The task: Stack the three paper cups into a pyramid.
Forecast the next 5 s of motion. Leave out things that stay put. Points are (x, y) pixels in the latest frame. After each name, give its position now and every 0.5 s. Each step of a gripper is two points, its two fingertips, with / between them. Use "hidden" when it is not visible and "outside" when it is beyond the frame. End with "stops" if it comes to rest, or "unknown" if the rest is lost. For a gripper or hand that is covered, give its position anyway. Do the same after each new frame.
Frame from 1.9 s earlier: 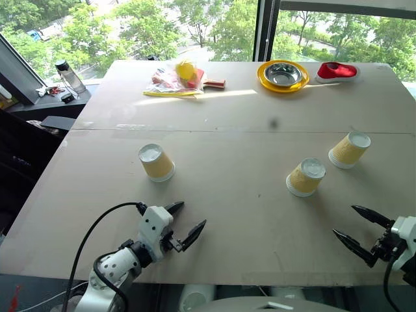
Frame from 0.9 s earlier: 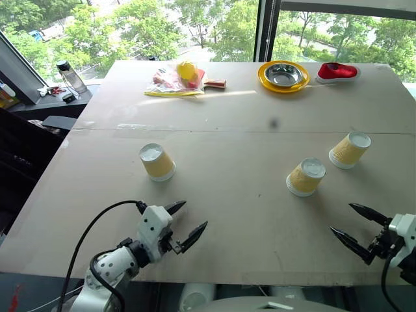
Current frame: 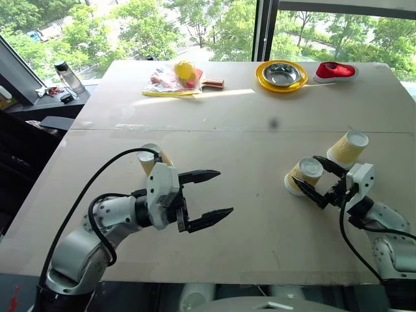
yellow paper cup: (304, 177) (286, 168) (250, 149) (243, 146) (240, 145) (239, 145) (238, 145) (240, 146) (236, 146) stops
yellow paper cup: (347, 149) (340, 146) (341, 146) (341, 146) (338, 145) (329, 143) (318, 141) (299, 138) (277, 142) (260, 144) (260, 146)
yellow paper cup: (157, 162) (149, 164) (148, 163) (148, 163) hidden hidden hidden (143, 164) stops
left gripper: (221, 173)/(233, 208) (211, 169)/(227, 200) (195, 165)/(215, 190) (222, 144)/(239, 173) (239, 130)/(255, 158) (239, 132)/(255, 159) (235, 138)/(252, 165) (231, 145)/(249, 172) (217, 151)/(238, 176) (207, 157)/(229, 180) (198, 161)/(222, 181)
right gripper: (292, 177)/(313, 156) (279, 164)/(294, 150) (238, 149)/(256, 130) (288, 130)/(318, 110) (330, 132)/(364, 124) (327, 132)/(357, 127) (313, 131)/(339, 126) (291, 130)/(313, 123) (268, 134)/(288, 126) (250, 137)/(268, 127) (255, 140)/(276, 125)

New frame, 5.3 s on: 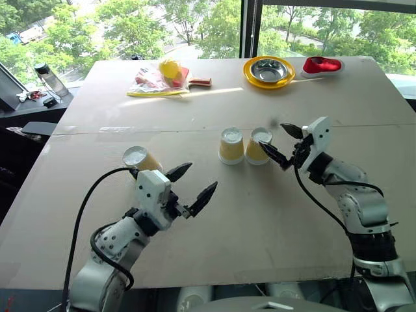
yellow paper cup: (142, 165) (145, 163) (148, 162) (150, 161) (160, 131) (222, 115) (262, 112) (255, 118) (253, 122) stops
left gripper: (192, 163)/(217, 181) (150, 158)/(182, 166) (120, 155)/(155, 157) (130, 152)/(159, 153) (141, 121)/(169, 120) (213, 100)/(233, 109) (261, 92)/(275, 110) (254, 98)/(267, 117) (252, 100)/(266, 121) (254, 88)/(270, 113) (254, 72)/(272, 100)
right gripper: (259, 142)/(280, 124) (273, 170)/(287, 143) (283, 193)/(292, 158) (282, 194)/(291, 159) (283, 192)/(292, 156) (296, 178)/(313, 149) (307, 167)/(331, 144) (309, 165)/(332, 141) (309, 165)/(330, 140) (307, 170)/(327, 145) (304, 181)/(322, 155)

